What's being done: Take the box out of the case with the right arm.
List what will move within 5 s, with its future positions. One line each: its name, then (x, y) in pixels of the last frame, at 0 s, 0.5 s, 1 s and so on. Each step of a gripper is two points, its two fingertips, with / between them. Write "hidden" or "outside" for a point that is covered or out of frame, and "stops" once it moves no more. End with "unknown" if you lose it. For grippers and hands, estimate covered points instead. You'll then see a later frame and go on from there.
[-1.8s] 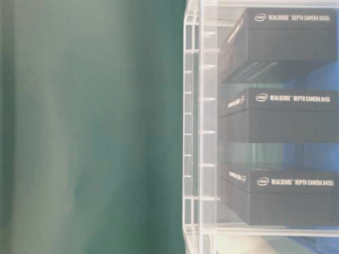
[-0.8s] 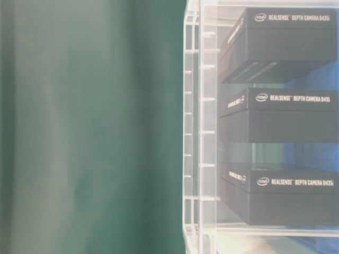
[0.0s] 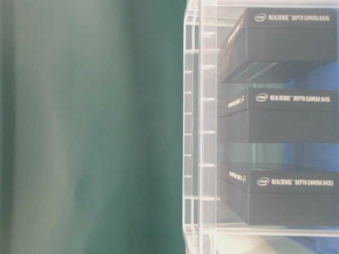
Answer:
robot's right gripper: outside outside outside outside outside outside outside outside (134, 17)/outside (144, 134)/(149, 73) (147, 157)/(153, 96)

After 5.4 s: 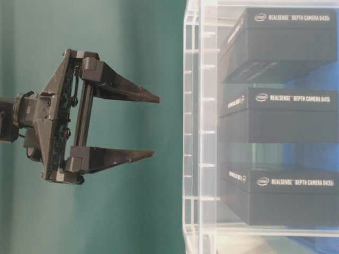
black RealSense D415 box: (280, 116) (280, 116) (280, 116) (280, 116) (280, 116) (280, 116) (280, 116) (280, 114) (279, 112) (253, 113) (187, 113)
robot's right gripper: (147, 157)/(153, 96) (147, 157)/(153, 96) (147, 157)/(153, 96) (147, 157)/(153, 96) (182, 152)/(185, 91) (230, 151)/(233, 91) (256, 154)/(258, 94) (259, 153)/(261, 94) (261, 139)/(261, 95) (239, 140)/(239, 96) (161, 142)/(161, 98)

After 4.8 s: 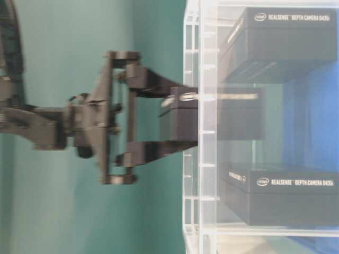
black RealSense D415 box: (212, 113) (145, 113) (117, 111) (118, 110) (118, 110) (119, 110) (117, 106) (105, 89) (94, 72) (90, 60) (208, 64)
robot's right gripper: (195, 141)/(194, 96) (120, 137)/(121, 93) (104, 136)/(105, 91) (104, 136)/(105, 91) (104, 136)/(105, 91) (104, 136)/(105, 91) (103, 136)/(104, 90) (89, 139)/(90, 80) (63, 127)/(67, 44) (62, 124)/(66, 36) (160, 136)/(161, 46)

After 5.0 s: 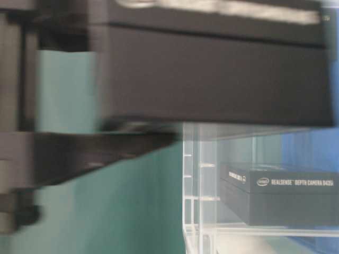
black RealSense D415 box: (213, 65) (305, 74) (316, 85) (323, 89) stops
robot's right gripper: (167, 136)/(168, 46) (338, 129)/outside outside outside (252, 134)/(254, 17) (130, 128)/(132, 15) (133, 108)/outside outside outside outside outside

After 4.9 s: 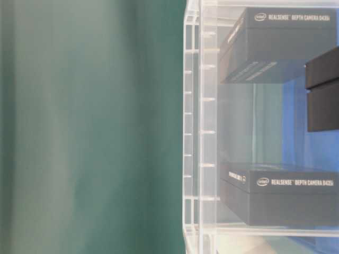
robot's right gripper: outside outside outside (142, 109)/(149, 51) (154, 204)/(166, 143) (157, 216)/(168, 155) (157, 216)/(168, 155) (157, 217)/(168, 155) (156, 217)/(168, 156) (156, 217)/(168, 155) (167, 221)/(178, 157)

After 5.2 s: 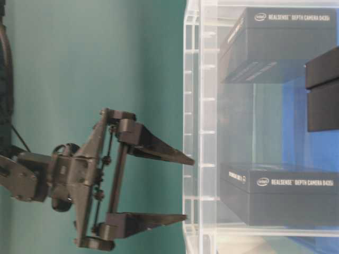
black RealSense D435i box: (280, 194) (280, 194) (280, 198) (280, 197) (280, 195) (277, 191) (238, 180) (139, 177) (119, 179) (107, 179) (107, 179)
robot's right gripper: (179, 222)/(188, 158) (213, 219)/(219, 157) (251, 226)/(256, 164) (253, 225)/(259, 166) (256, 211)/(258, 160) (254, 210)/(257, 161) (215, 200)/(219, 154) (122, 196)/(130, 152) (89, 197)/(99, 153) stops

